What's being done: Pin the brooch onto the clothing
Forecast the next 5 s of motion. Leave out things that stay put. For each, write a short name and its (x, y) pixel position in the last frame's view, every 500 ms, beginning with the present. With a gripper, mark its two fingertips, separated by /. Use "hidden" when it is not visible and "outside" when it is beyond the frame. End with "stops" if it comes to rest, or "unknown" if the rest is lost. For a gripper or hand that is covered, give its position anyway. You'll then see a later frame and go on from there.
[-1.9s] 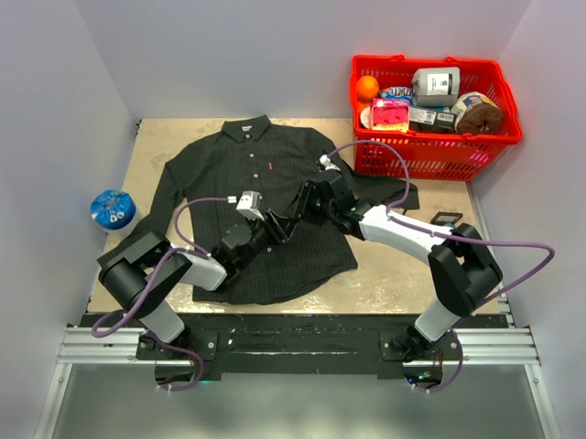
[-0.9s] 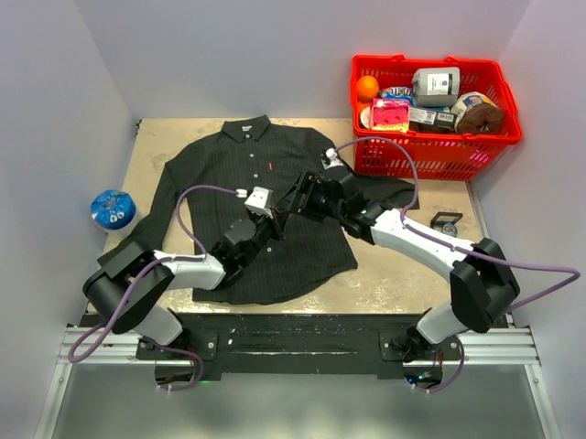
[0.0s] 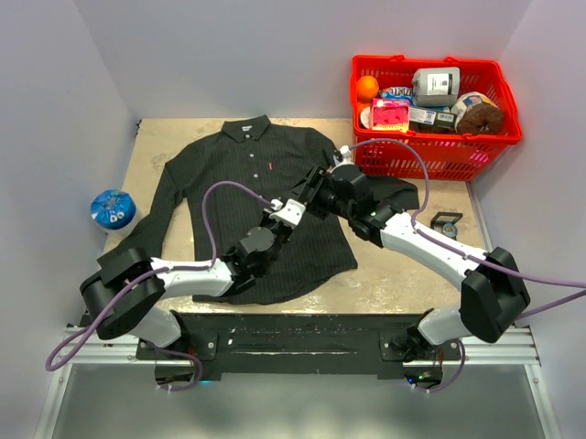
round white brooch: hidden hidden hidden hidden (293, 190) (279, 187) (274, 188) (272, 192) (271, 196) (270, 198) (271, 214)
robot's left gripper: (285, 204)/(286, 205) (292, 206)/(292, 206) (291, 205)/(294, 206) (278, 197)/(308, 216) (255, 166)/(283, 182) (254, 183)/(268, 198) (263, 194)/(270, 200) (266, 193)/(269, 197) (268, 196)/(268, 197) (268, 199)/(268, 199) (268, 217)/(268, 218)
robot's right gripper: (284, 195)/(297, 203) (284, 198)/(295, 205) (290, 203)/(292, 204) (292, 204)/(292, 204) (294, 186)/(294, 186) (277, 182)/(277, 182) (273, 185)/(273, 185) (270, 190)/(270, 190) (269, 191)/(269, 191) (271, 200)/(281, 195) (273, 208)/(279, 202)

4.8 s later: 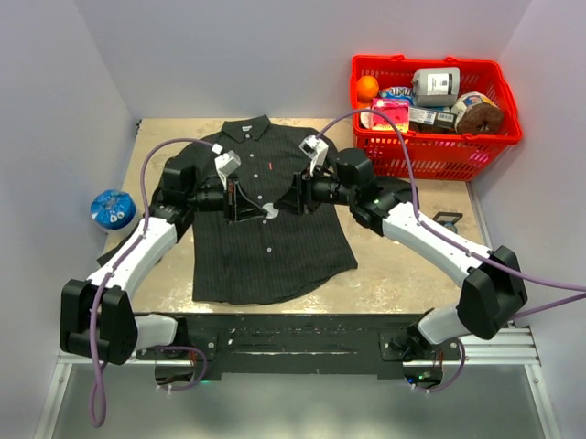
round white brooch: (270, 210) (274, 222) (274, 224) (270, 204) (271, 199) (270, 199) (269, 200) (267, 201) (266, 198) (277, 215) (280, 221)
robot's left gripper: (267, 211)/(267, 211) (269, 220)/(269, 221) (270, 221)/(270, 221) (269, 206)/(272, 219) (267, 204)/(268, 210) (265, 202)/(265, 206) (264, 202)/(264, 203) (263, 202)/(263, 203) (260, 200)/(260, 200) (271, 214)/(271, 214) (274, 220)/(275, 221)
robot's right gripper: (274, 205)/(282, 199) (267, 214)/(270, 210) (268, 215)/(268, 215) (268, 197)/(268, 197) (270, 190)/(270, 190) (269, 190)/(269, 190) (267, 193)/(267, 193) (267, 194)/(267, 194) (277, 196)/(286, 188) (274, 212)/(281, 204) (276, 215)/(278, 212)

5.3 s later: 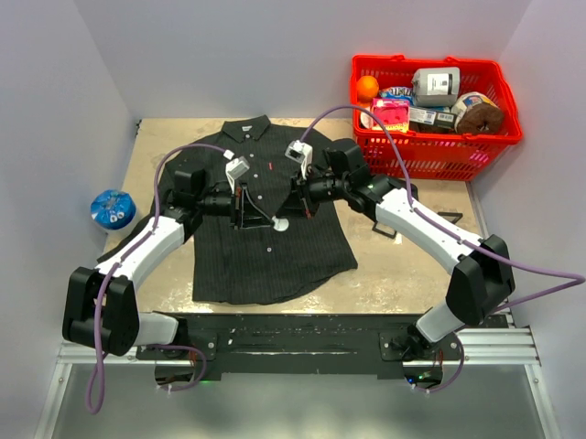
round white brooch: (281, 224) (278, 216) (279, 192) (268, 181) (261, 183) (260, 186) (263, 185) (266, 183) stops
robot's left gripper: (274, 221)/(274, 222) (263, 196)/(269, 213) (235, 178)/(252, 198) (249, 192)/(260, 208) (253, 193)/(260, 199) (259, 198)/(265, 202) (256, 181)/(261, 190) (259, 180)/(263, 191) (258, 183)/(261, 195) (264, 182)/(267, 189) (266, 183)/(266, 185)
robot's right gripper: (276, 215)/(276, 215) (276, 208)/(276, 208) (281, 184)/(281, 184) (273, 168)/(273, 168) (263, 174)/(263, 174) (264, 177)/(264, 177) (267, 176)/(267, 176) (270, 171)/(270, 171) stops

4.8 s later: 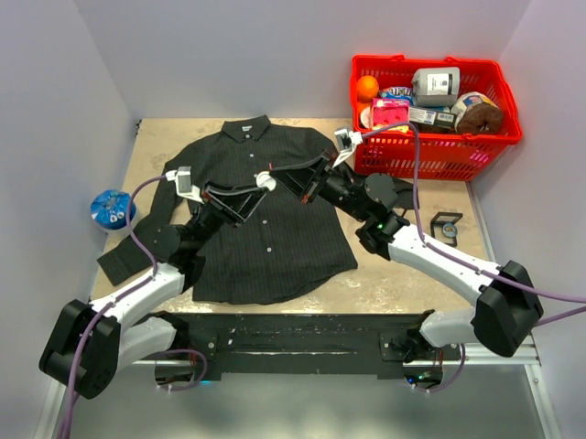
round white brooch: (266, 181) (269, 179) (275, 188) (276, 212) (277, 212) (277, 212) (273, 209) stops
robot's left gripper: (265, 184)/(267, 187) (269, 182)/(269, 183) (273, 191)/(273, 191) (275, 210)/(275, 211) (275, 213)/(275, 214) (274, 210)/(275, 216) (275, 209)/(277, 217) (276, 213)/(276, 213) stops
robot's right gripper: (271, 171)/(271, 171) (274, 171)/(274, 171) (275, 186)/(285, 176) (269, 207)/(276, 197) (272, 209)/(275, 204) (273, 207)/(273, 207) (270, 202)/(270, 202) (271, 204)/(271, 204) stops

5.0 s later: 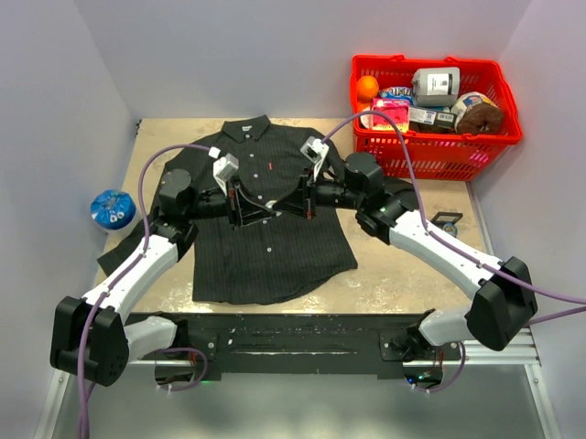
round white brooch: (273, 208) (273, 208) (275, 211) (275, 212) (276, 212) (263, 195) (244, 190) (250, 175) (251, 185) stops
robot's left gripper: (276, 212)/(276, 212) (275, 211)/(275, 212) (277, 214)/(277, 215) (277, 216)/(277, 216) (277, 216)/(277, 216) (263, 198)/(263, 198) (241, 197)/(241, 197) (248, 180)/(248, 180) (249, 192)/(249, 192) stops
robot's right gripper: (274, 205)/(275, 204) (274, 205)/(275, 204) (276, 209)/(277, 207) (288, 200)/(295, 191) (280, 205)/(286, 195) (284, 196)/(297, 188) (287, 198)/(304, 192) (290, 223)/(306, 217) (300, 249)/(317, 244) (308, 261)/(326, 257) (307, 261)/(327, 256)

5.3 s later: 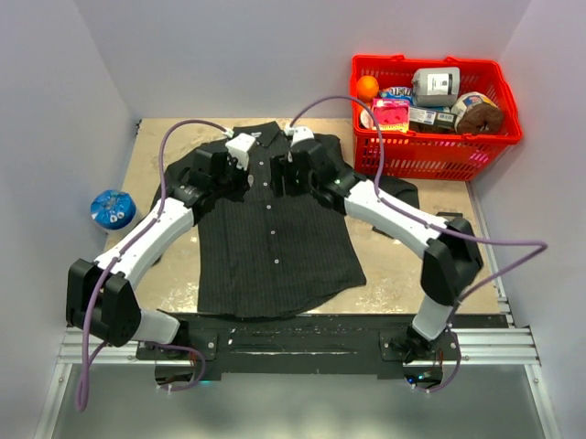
round white brooch: (249, 180) (238, 170) (228, 160) (219, 155) (217, 153) (217, 154) (217, 155) (217, 155) (215, 155) (213, 155) hidden
robot's left gripper: (247, 186)/(247, 186) (247, 160)/(247, 160) (248, 161)/(249, 161) (216, 161)/(216, 162) (216, 159)/(216, 159) (216, 161)/(217, 161) (216, 162)/(217, 162) (216, 161)/(216, 161) (215, 161)/(215, 161) (210, 160)/(210, 161) (195, 161)/(196, 161)
robot's right gripper: (273, 186)/(295, 181) (262, 177)/(280, 172) (267, 188)/(283, 183) (243, 198)/(260, 192) (256, 201)/(273, 195) (268, 199)/(285, 195) (266, 202)/(286, 196) (231, 236)/(248, 225) (232, 247)/(248, 235) (230, 242)/(248, 229) (228, 190)/(247, 182)

